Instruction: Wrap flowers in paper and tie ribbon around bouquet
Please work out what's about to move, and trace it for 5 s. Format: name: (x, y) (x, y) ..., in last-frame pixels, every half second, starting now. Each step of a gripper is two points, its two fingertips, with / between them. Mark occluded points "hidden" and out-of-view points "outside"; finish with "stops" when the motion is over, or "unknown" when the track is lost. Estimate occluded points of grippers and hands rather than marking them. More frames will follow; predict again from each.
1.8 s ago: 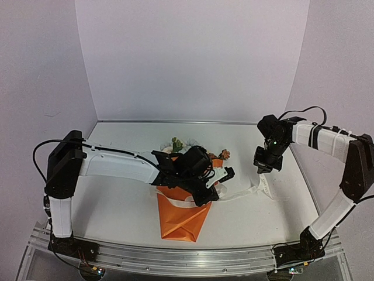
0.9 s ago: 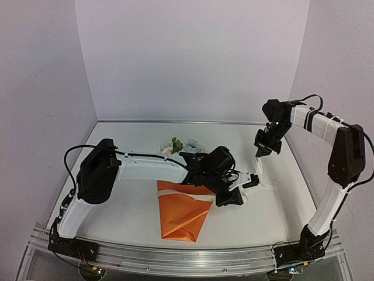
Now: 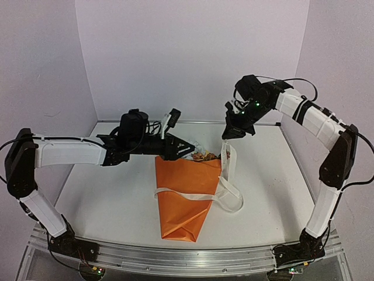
white printed ribbon: (221, 186) (213, 191) (207, 196) (207, 196) (207, 196) (207, 196) (207, 197) (205, 197) (204, 198) stops
left gripper: (195, 149)/(195, 146) (173, 162)/(172, 159) (171, 165)/(170, 162) (167, 169)/(166, 167) (161, 175)/(161, 173) (160, 176)/(160, 174) (159, 178)/(159, 175) (158, 180)/(158, 177) (157, 183)/(157, 180) stops
right gripper: (222, 138)/(224, 139) (196, 160)/(198, 162) (192, 168)/(199, 170) (196, 174)/(210, 174) (196, 175)/(207, 177) (196, 177)/(203, 179) (196, 179)/(198, 181) (186, 190)/(188, 191) (175, 201)/(177, 202) (172, 205)/(175, 206) (173, 205)/(175, 207)

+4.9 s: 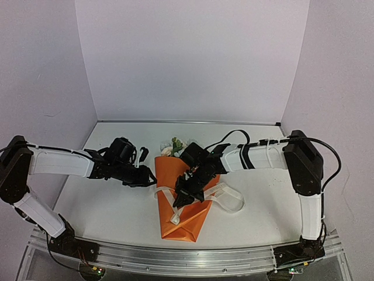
left gripper: (157, 183)/(157, 180) (160, 184)/(160, 182) (163, 186)/(163, 183) (167, 187)/(167, 184) (166, 182)/(166, 180) (166, 180)/(167, 177) (168, 185)/(170, 181) (166, 183)/(170, 177) (167, 180)/(170, 174) (168, 177)/(170, 173) (162, 165)/(162, 162)
right gripper: (173, 205)/(175, 207) (173, 203)/(176, 204) (174, 200)/(176, 201) (174, 197)/(176, 198) (175, 197)/(177, 199) (176, 198)/(178, 199) (176, 198)/(178, 199) (176, 197)/(178, 199) (176, 194)/(178, 196) (175, 189)/(177, 190) (176, 184)/(179, 186)

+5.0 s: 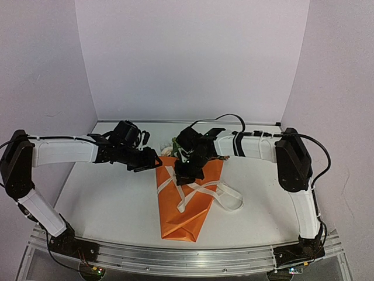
white printed ribbon: (202, 191) (202, 192) (202, 192) (201, 192) (201, 192) (201, 192) (200, 191) (199, 190) (197, 189) (194, 187) (186, 186)
left gripper: (162, 165)/(162, 162) (158, 175)/(165, 169) (157, 179)/(166, 173) (158, 179)/(164, 174) (158, 179)/(163, 176) (159, 177)/(161, 174) (158, 172)/(159, 170) (153, 164)/(154, 162) (146, 160)/(147, 158) (138, 157)/(139, 155) (117, 159)/(119, 158)
right gripper: (176, 184)/(179, 186) (172, 186)/(174, 187) (170, 187)/(172, 188) (169, 187)/(171, 189) (168, 188)/(171, 190) (174, 188)/(178, 192) (186, 188)/(192, 194) (230, 193)/(242, 191) (235, 201)/(243, 200) (242, 200)/(247, 201) (258, 189)/(261, 190)

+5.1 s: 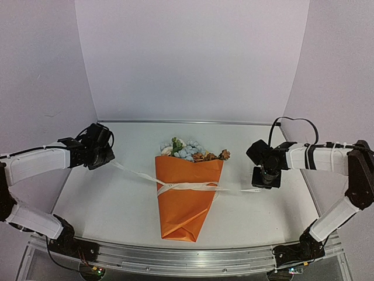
white printed ribbon: (185, 186) (183, 186) (182, 187) (183, 187) (188, 190) (192, 194) stops
left gripper: (113, 160)/(115, 158) (98, 171)/(100, 169) (77, 176)/(78, 173) (73, 177)/(74, 175) (80, 172)/(85, 166) (94, 169)/(103, 159) (144, 184)/(153, 173) (158, 184)/(164, 173) (161, 181)/(165, 173) (162, 179)/(164, 177) (162, 178)/(163, 177)
right gripper: (261, 187)/(264, 188) (266, 183)/(269, 184) (284, 184)/(287, 185) (294, 186)/(296, 187) (281, 184)/(288, 187) (265, 182)/(277, 187) (249, 181)/(264, 185) (243, 184)/(258, 186) (236, 189)/(246, 192) (227, 199)/(237, 205) (221, 203)/(229, 212)

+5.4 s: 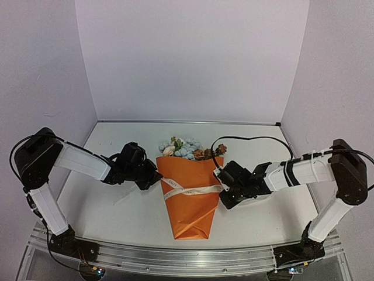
flower bouquet in orange paper: (191, 184) (192, 184) (189, 181) (189, 177) (190, 179) (188, 179) (185, 178) (182, 178) (183, 178) (188, 178) (192, 178)
white printed ribbon: (192, 191) (191, 190) (189, 187) (186, 188) (186, 190) (185, 190) (186, 190) (193, 192) (197, 192) (198, 191) (200, 190)
left gripper: (161, 178)/(162, 176) (150, 182)/(151, 180) (126, 185)/(127, 183) (106, 183)/(107, 181) (103, 184)/(105, 182) (102, 178)/(103, 176) (103, 173)/(106, 170) (107, 169)/(117, 161) (123, 170)/(134, 161) (151, 178)/(158, 171) (172, 184)/(175, 180)
right gripper: (220, 195)/(224, 200) (220, 191)/(223, 193) (227, 182)/(230, 185) (259, 186)/(260, 189) (265, 191)/(266, 193) (263, 195)/(263, 197) (258, 194)/(260, 197) (249, 187)/(254, 190) (239, 182)/(246, 185) (228, 180)/(235, 182) (218, 178)/(226, 180)

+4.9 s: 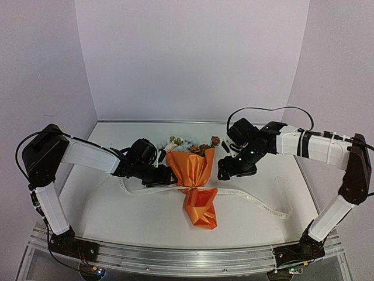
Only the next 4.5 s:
left gripper: (174, 184)/(177, 180) (159, 186)/(165, 181) (141, 189)/(150, 187) (127, 191)/(137, 192) (128, 190)/(134, 190) (131, 187)/(134, 186) (137, 179)/(139, 177) (141, 176)/(142, 173) (141, 178)/(143, 175) (141, 180)/(143, 177)
right gripper: (219, 178)/(226, 180) (218, 180)/(226, 182) (218, 182)/(227, 184) (219, 183)/(229, 186) (218, 184)/(229, 187) (212, 180)/(224, 183) (175, 183)/(189, 187) (147, 190)/(160, 194) (141, 193)/(152, 197) (144, 193)/(154, 197)

